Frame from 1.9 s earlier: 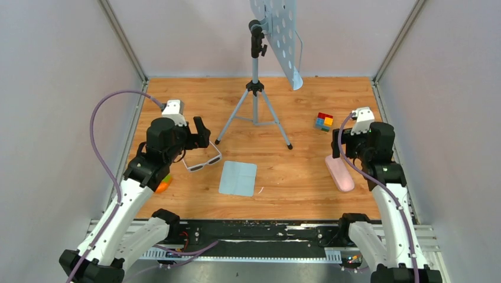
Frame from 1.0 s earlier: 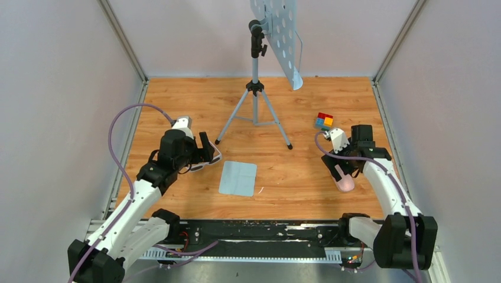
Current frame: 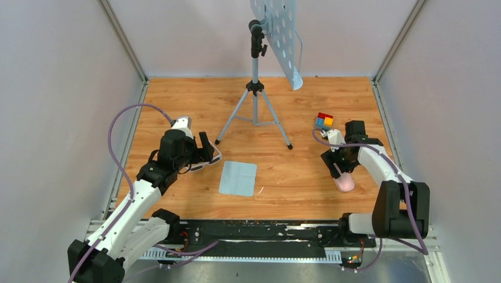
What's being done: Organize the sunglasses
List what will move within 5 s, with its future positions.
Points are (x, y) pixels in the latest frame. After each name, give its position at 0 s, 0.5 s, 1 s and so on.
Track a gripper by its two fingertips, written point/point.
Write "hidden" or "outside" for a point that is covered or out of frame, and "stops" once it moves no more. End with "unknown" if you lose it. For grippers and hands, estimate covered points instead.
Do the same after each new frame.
pink glasses case: (340, 173) (339, 171) (337, 169) (321, 157) (310, 160) (305, 161) (306, 160) (307, 160) (298, 165) (291, 168) hidden
robot's left gripper: (193, 150)/(213, 148) (193, 150)/(213, 148) (193, 150)/(213, 148) (224, 140)/(241, 145) (263, 149)/(278, 152) (281, 155)/(293, 156) (293, 157)/(303, 158) (291, 161)/(301, 161) (283, 166)/(293, 164) (280, 157)/(297, 161) (281, 162)/(295, 174)
robot's right gripper: (332, 176)/(346, 167) (333, 175)/(345, 168) (332, 171)/(344, 164) (317, 159)/(327, 153) (305, 162)/(312, 158) (303, 163)/(308, 159) (306, 160)/(310, 157) (310, 157)/(313, 154) (313, 156)/(313, 156) (318, 159)/(323, 159) (326, 157)/(333, 158)

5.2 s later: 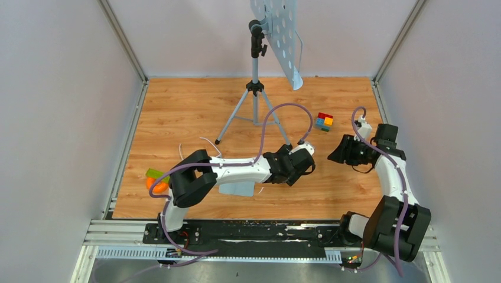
pink glasses case: hidden (290, 155) (289, 159) (287, 164) (285, 165) (286, 166) (286, 165) (286, 166) (285, 171) (280, 172) (274, 168)
robot's left gripper: (277, 162)/(290, 174) (264, 157)/(277, 165) (278, 152)/(290, 167) (286, 146)/(290, 167) (285, 154)/(287, 173) (282, 159)/(284, 176) (284, 159)/(289, 172) (285, 159)/(290, 172) (278, 173)/(287, 184) (274, 173)/(284, 176) (271, 170)/(278, 169)
robot's right gripper: (329, 157)/(336, 158) (330, 157)/(338, 158) (331, 157)/(338, 158) (331, 156)/(338, 158) (332, 156)/(339, 158) (332, 156)/(338, 158) (332, 156)/(339, 158) (333, 156)/(340, 158) (332, 153)/(339, 155) (302, 160)/(309, 154) (284, 164)/(292, 157)

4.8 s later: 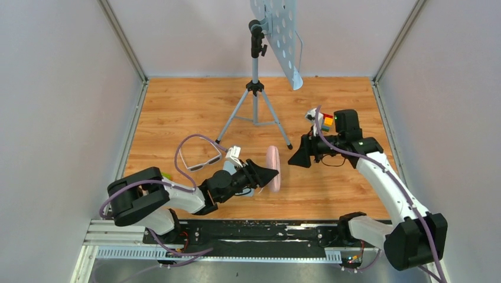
pink glasses case: (273, 168) (275, 167) (276, 167) (276, 169) (277, 172) (279, 174) (279, 173) (283, 171) stops
robot's left gripper: (270, 170)/(277, 170) (273, 169)/(278, 168) (274, 170)/(279, 169) (273, 171)/(279, 171) (274, 173)/(280, 173) (272, 173)/(278, 173) (272, 171)/(278, 171) (273, 170)/(279, 171) (290, 160)/(306, 166) (279, 167)/(296, 174) (263, 166)/(280, 169)
robot's right gripper: (289, 161)/(296, 154) (278, 165)/(285, 159) (277, 165)/(284, 159) (281, 163)/(289, 159) (285, 163)/(293, 159) (288, 165)/(295, 162) (286, 164)/(293, 161) (284, 157)/(284, 157) (291, 155)/(292, 155) stops

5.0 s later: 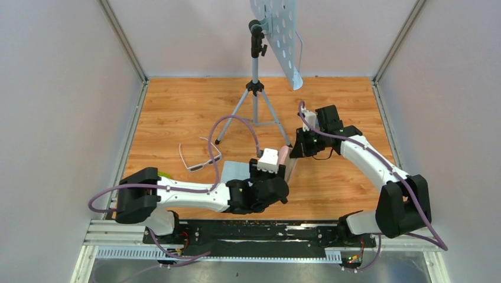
pink glasses case: (285, 167) (291, 171) (305, 165) (303, 162) (301, 158) (297, 154) stops
robot's left gripper: (263, 166)/(280, 169) (246, 162)/(264, 165) (236, 160)/(253, 162) (215, 163)/(232, 163) (204, 166)/(220, 165) (207, 168)/(223, 167) (209, 170)/(225, 170) (207, 177)/(221, 180) (212, 165)/(226, 168) (229, 162)/(235, 164) (225, 158)/(232, 160)
robot's right gripper: (292, 156)/(292, 156) (295, 161)/(295, 161) (317, 149)/(318, 149) (301, 148)/(301, 147) (288, 147)/(288, 146) (285, 147)/(283, 142) (285, 143)/(284, 138) (273, 168)/(273, 165) (275, 178)/(277, 167) (281, 177)/(284, 167) (280, 176)/(282, 167)

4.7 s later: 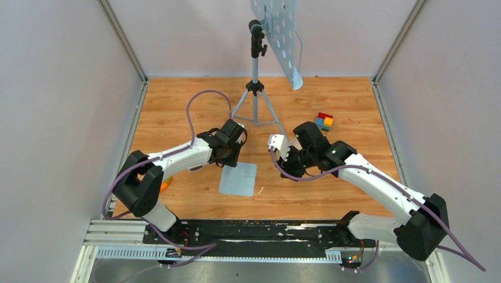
robot's right gripper: (281, 176)/(284, 166) (280, 177)/(282, 168) (280, 178)/(282, 170) (281, 179)/(283, 170) (281, 179)/(283, 171) (279, 178)/(281, 171) (263, 166)/(265, 158) (255, 164)/(255, 156) (251, 163)/(251, 155) (252, 167)/(252, 162) (253, 163)/(253, 163)

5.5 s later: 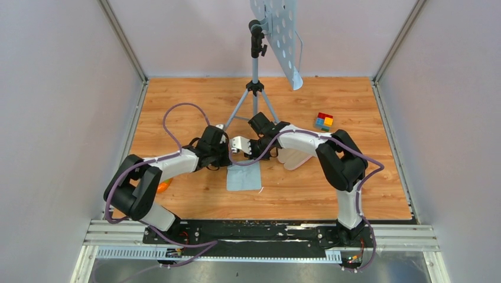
robot's left gripper: (231, 162)/(231, 162) (231, 162)/(231, 162) (233, 159)/(233, 159) (232, 159)/(232, 159) (231, 165)/(231, 165) (231, 168)/(231, 168) (232, 170)/(232, 170) (231, 172)/(231, 172) (232, 174)/(232, 174) stops
robot's right gripper: (256, 160)/(256, 160) (255, 158)/(255, 158) (256, 158)/(256, 158) (256, 163)/(256, 163) (257, 168)/(257, 168) (257, 171)/(257, 171) (258, 175)/(258, 175) (258, 176)/(258, 176) (258, 178)/(258, 178) stops

